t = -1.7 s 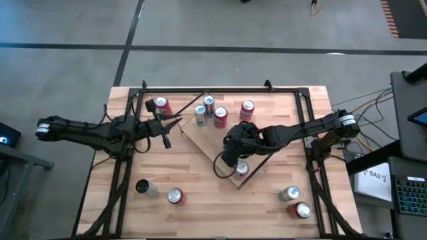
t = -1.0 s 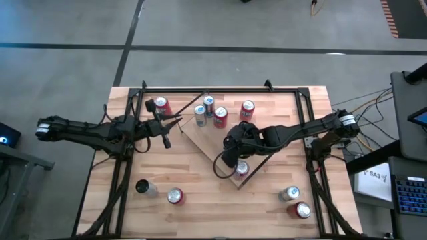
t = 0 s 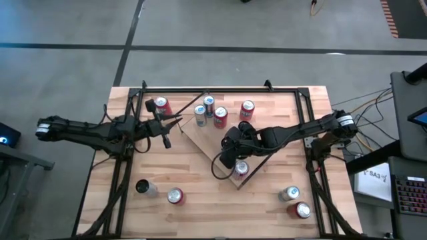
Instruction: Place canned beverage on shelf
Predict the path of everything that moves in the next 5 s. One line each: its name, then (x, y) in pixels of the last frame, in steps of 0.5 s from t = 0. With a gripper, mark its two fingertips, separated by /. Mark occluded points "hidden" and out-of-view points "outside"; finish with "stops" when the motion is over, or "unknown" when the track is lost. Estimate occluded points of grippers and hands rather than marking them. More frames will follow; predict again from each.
robot's left gripper: (182, 115)/(182, 117) (182, 115)/(182, 117) (182, 115)/(182, 117) (182, 115)/(182, 117) (186, 128)/(186, 130) (195, 133)/(195, 135) (202, 139)/(202, 141) (210, 141)/(210, 142) (221, 148)/(221, 150) stops
robot's right gripper: (223, 149)/(230, 140) (222, 150)/(231, 139) (222, 151)/(232, 138) (220, 145)/(230, 132) (220, 148)/(227, 132) (225, 159)/(228, 141) (230, 161)/(232, 143) (238, 159)/(240, 141) stops

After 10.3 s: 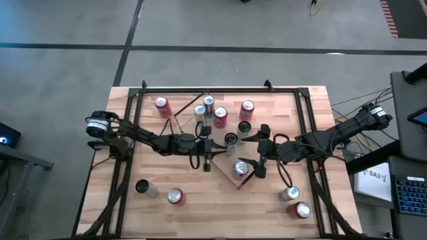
robot's left gripper: (227, 149)/(227, 151) (227, 149)/(227, 151) (222, 143)/(222, 145) (222, 138)/(222, 140) (224, 138)/(224, 140) (224, 141)/(224, 142) (223, 151)/(223, 152) (226, 149)/(226, 151) (226, 146)/(226, 148) (226, 144)/(227, 146) (226, 142)/(227, 144)

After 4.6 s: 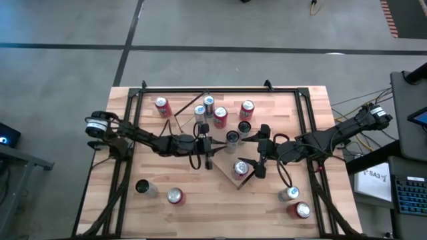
robot's left gripper: (226, 144)/(227, 145) (226, 143)/(227, 144) (226, 146)/(226, 148) (229, 146)/(229, 147) (230, 146)/(231, 148) (226, 146)/(226, 147) (208, 136)/(208, 138) (189, 123)/(190, 125) stops
robot's right gripper: (238, 158)/(241, 141) (238, 158)/(241, 141) (238, 158)/(241, 141) (238, 158)/(241, 141) (238, 158)/(241, 141) (241, 148)/(246, 133) (240, 141)/(246, 127) (238, 130)/(245, 117) (238, 156)/(242, 146) (265, 174)/(276, 164) (277, 189)/(290, 180)

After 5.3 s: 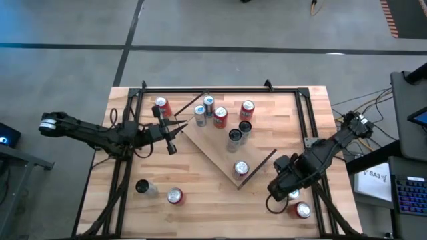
slim blue and silver can: (289, 194) hidden hidden hidden hidden hidden (280, 186) (262, 191) (234, 180) (217, 165) (204, 150)
robot's left gripper: (187, 121)/(188, 123) (187, 121)/(188, 123) (189, 122)/(189, 124) (191, 123)/(191, 124) (191, 122)/(191, 124) (191, 122)/(191, 124) (191, 122)/(191, 124) (191, 122)/(191, 124) (191, 122)/(191, 124) (183, 120)/(183, 122) (178, 121)/(179, 123)
robot's right gripper: (282, 192)/(296, 183) (289, 197)/(303, 187) (287, 199)/(301, 190) (285, 200)/(299, 191) (287, 198)/(296, 193) (289, 198)/(298, 192) (284, 190)/(294, 184) (272, 195)/(278, 187) (242, 186)/(246, 176) (221, 163)/(225, 152) (208, 151)/(211, 141)

